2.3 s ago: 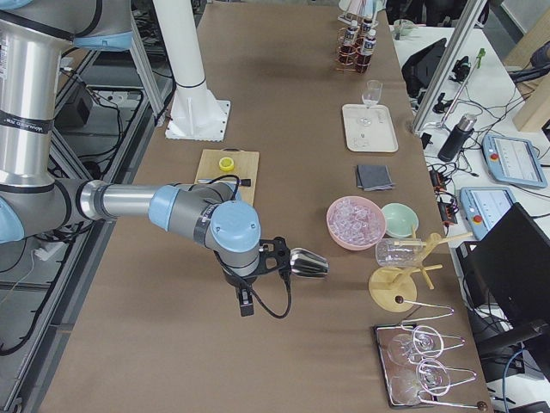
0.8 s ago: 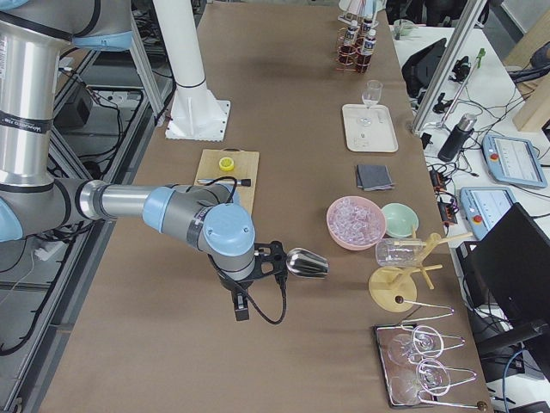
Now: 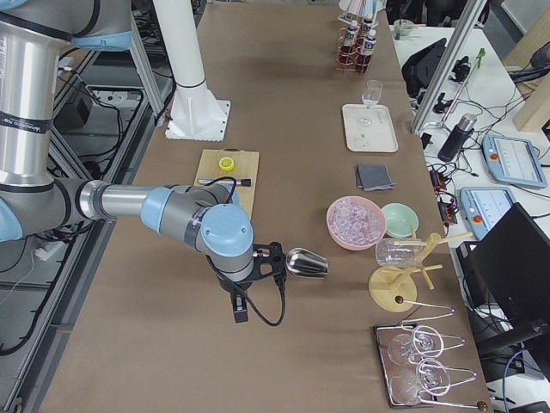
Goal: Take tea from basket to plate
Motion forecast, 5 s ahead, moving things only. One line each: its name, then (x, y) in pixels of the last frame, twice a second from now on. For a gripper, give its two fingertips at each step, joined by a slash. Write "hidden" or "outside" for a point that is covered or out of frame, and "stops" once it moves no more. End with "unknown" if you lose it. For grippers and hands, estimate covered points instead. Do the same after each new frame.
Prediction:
robot's left gripper: outside/(312, 3) outside/(311, 3) outside/(311, 3) outside/(311, 3) outside/(312, 3) outside/(313, 3) outside/(313, 3) outside/(314, 3) outside/(320, 4) outside/(325, 1) outside
robot's right gripper: (238, 278)/(242, 313) (238, 280)/(241, 316) (237, 281)/(241, 317) (238, 282)/(241, 317) (237, 284)/(240, 320) (236, 287)/(239, 322) stops

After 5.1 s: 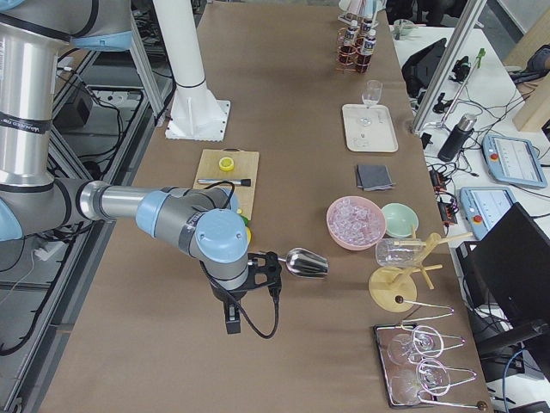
copper wire basket: (353, 49) (353, 49) (353, 49) (353, 49) (353, 49) (351, 48) (347, 45) (343, 42) (333, 47) (319, 57) (304, 67)
tea bottle: (365, 52) (365, 52) (365, 52) (365, 52) (365, 52) (363, 51) (359, 49) (355, 47) (346, 52) (332, 62) (319, 73)
robot's left gripper: outside outside outside (372, 2)/(356, 2) (371, 6)/(356, 6) (365, 6)/(361, 6) (366, 1)/(362, 1) outside outside (333, 2)/(328, 3) (319, 21)/(314, 21)

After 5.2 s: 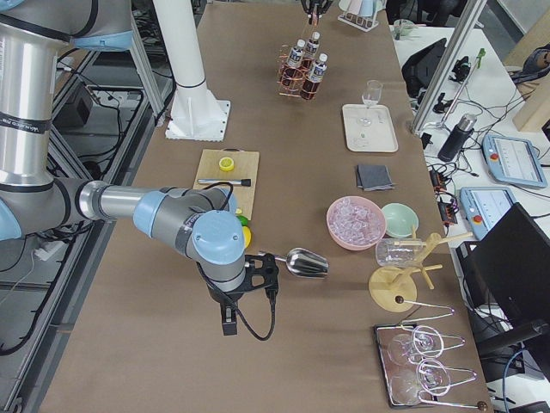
copper wire basket: (299, 71) (301, 83) (301, 94) (299, 101) (296, 103) (292, 104) stops
tea bottle: (314, 77) (317, 88) (318, 97) (317, 104) (312, 108) (308, 111) stops
robot's left gripper: (314, 27)/(309, 27) (306, 40)/(301, 40) (304, 48)/(299, 47) (302, 58)/(297, 57) (303, 62)/(298, 61) stops
robot's right gripper: (230, 290)/(232, 326) (230, 290)/(232, 326) (229, 292)/(230, 329) (226, 294)/(227, 331) (225, 295)/(226, 332) (226, 295)/(227, 332) (245, 268)/(246, 303) (288, 218)/(289, 248) (316, 160)/(314, 182) (314, 112)/(308, 131) (310, 90)/(303, 105)

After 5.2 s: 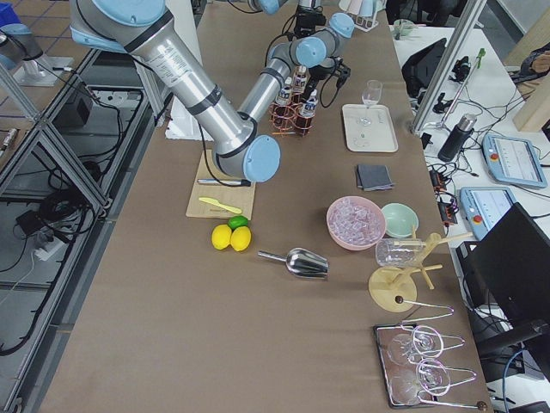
copper wire basket: (290, 106) (290, 107) (289, 107) (289, 108) (291, 108) (292, 106) (293, 101) (298, 94) (305, 85) (311, 74) (314, 61)
tea bottle: (306, 113) (305, 113) (304, 114) (307, 109) (311, 100) (322, 98) (340, 102) (353, 109) (363, 117) (369, 121) (369, 121)
robot's left gripper: (301, 63)/(296, 63) (300, 64)/(295, 64) (300, 66)/(295, 65) (300, 66)/(295, 65) (300, 66)/(295, 65) (300, 65)/(295, 65) (299, 62)/(294, 62) (303, 55)/(298, 54) (311, 37)/(306, 36) (316, 19)/(312, 19) (321, 8)/(316, 8)
robot's right gripper: (311, 87)/(303, 101) (317, 85)/(309, 98) (313, 89)/(306, 100) (306, 96)/(303, 101) (313, 92)/(309, 97) (326, 75)/(322, 81) (349, 80)/(347, 86) (360, 96)/(361, 102) (371, 99)/(373, 105) stops

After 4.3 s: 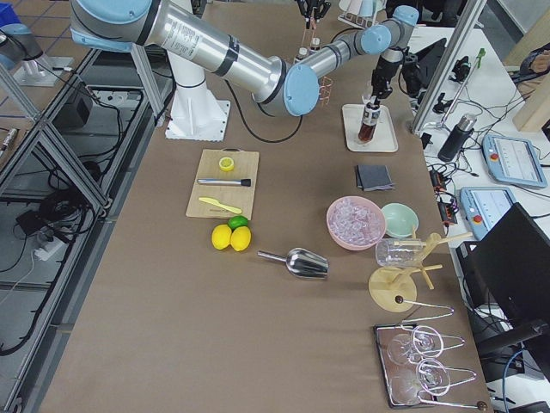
copper wire basket: (309, 81) (313, 67) (316, 54) (327, 46) (342, 43) (345, 44) (349, 45) (351, 47) stops
robot's left gripper: (313, 28)/(308, 28) (319, 12)/(315, 12) (325, 5)/(321, 4) outside outside outside (365, 2)/(361, 2) (366, 4)/(362, 5) (371, 1)/(356, 3) (367, 4)/(351, 6) outside
robot's right gripper: (372, 101)/(375, 106) (372, 102)/(375, 107) (369, 95)/(376, 106) (365, 94)/(375, 108) (338, 148)/(347, 167) (299, 223)/(304, 250) (258, 272)/(257, 306) (250, 291)/(246, 327) (248, 297)/(245, 334) stops

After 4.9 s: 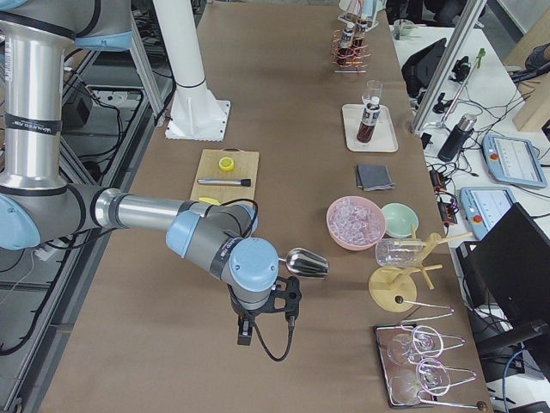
robot's left gripper: outside outside outside outside outside outside/(327, 1) outside/(316, 3) outside/(309, 3) stops

